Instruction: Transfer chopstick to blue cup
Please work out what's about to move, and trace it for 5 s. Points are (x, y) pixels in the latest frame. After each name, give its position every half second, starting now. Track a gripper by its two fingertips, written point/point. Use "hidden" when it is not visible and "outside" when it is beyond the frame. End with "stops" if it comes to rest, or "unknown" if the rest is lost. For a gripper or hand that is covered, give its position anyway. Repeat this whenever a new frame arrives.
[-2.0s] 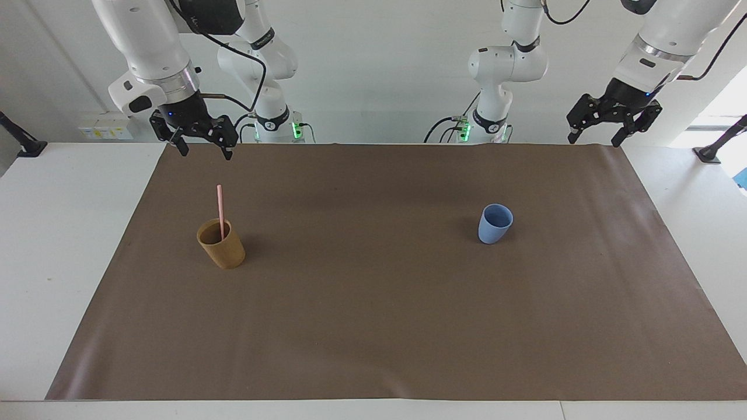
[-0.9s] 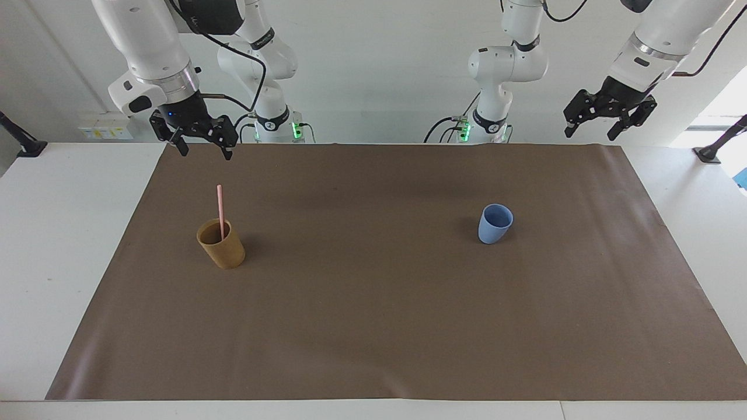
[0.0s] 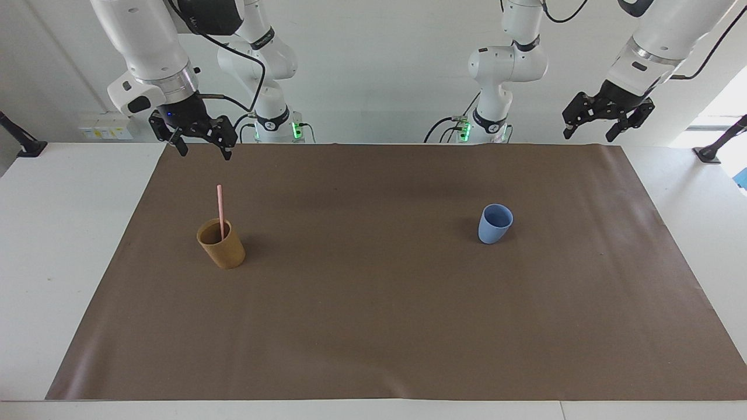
blue cup: (495, 224) (495, 224) (495, 224) (495, 224) (494, 224) (492, 226) (480, 213) (435, 204) (411, 210) (373, 219) (368, 218)
robot's left gripper: (570, 136)/(609, 138) (546, 178)/(582, 179) (521, 202)/(552, 201) (502, 213)/(533, 211) (495, 224)/(516, 223) (505, 228)/(506, 228) (492, 214)/(494, 214) (426, 210)/(428, 210) (394, 218)/(396, 219) (381, 222)/(382, 222) (375, 220)/(382, 221)
robot's right gripper: (186, 153)/(227, 157) (186, 153)/(226, 157) (186, 153)/(226, 157) (185, 153)/(225, 157) (185, 153)/(225, 157) (185, 153)/(225, 157) (185, 153)/(225, 157) (181, 154)/(221, 158) (180, 160)/(220, 164) (182, 173)/(221, 177) (190, 183)/(226, 187)

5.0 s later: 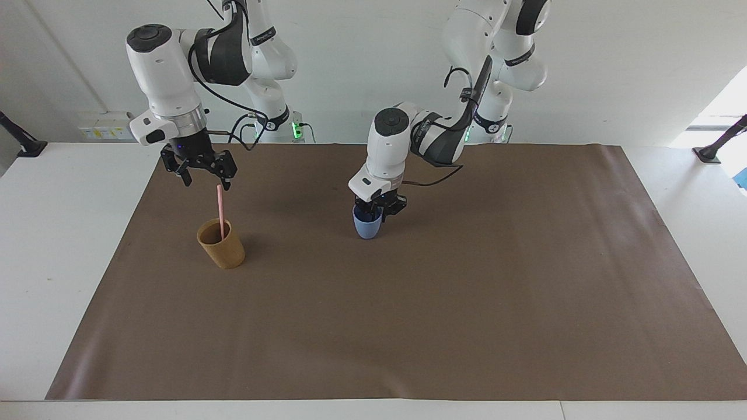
pink chopstick: (222, 223) (222, 223) (222, 223) (222, 223) (223, 223) (225, 222) (221, 217) (217, 206) (224, 188) (295, 179) (344, 177)
robot's left gripper: (374, 220)/(383, 221) (390, 215)/(423, 214) (474, 195)/(509, 192) (523, 196)/(557, 192) (573, 189)/(606, 185) (597, 180)/(631, 176) (604, 157)/(642, 153) (584, 157)/(622, 153) stops
robot's right gripper: (190, 184)/(226, 188) (194, 195)/(231, 196) (200, 203)/(232, 199) (208, 205)/(229, 201) (216, 201)/(227, 199) (219, 201)/(223, 200) (213, 196)/(218, 195) (203, 170)/(208, 169) (213, 158)/(217, 158) (293, 148)/(297, 149) (342, 148)/(345, 148)

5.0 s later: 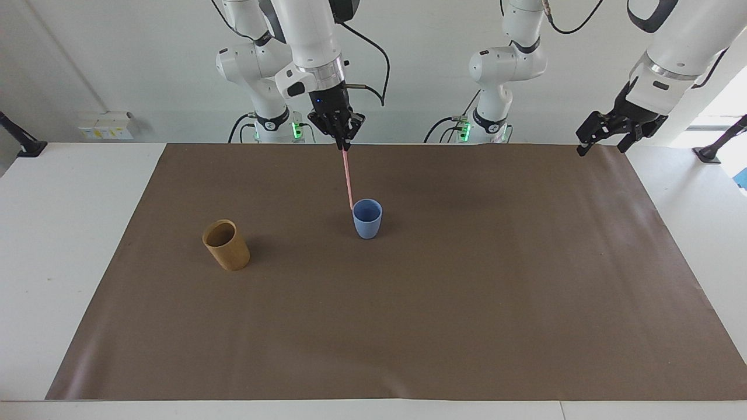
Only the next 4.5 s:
pink chopstick: (348, 177) (363, 183) (368, 193) (365, 198) stops
robot's right gripper: (343, 148)/(347, 149) (361, 154)/(365, 154) (361, 167)/(365, 168) (358, 175)/(370, 176) (333, 174)/(364, 176) (266, 158)/(303, 160) (226, 148)/(265, 156) (202, 156)/(241, 164) stops

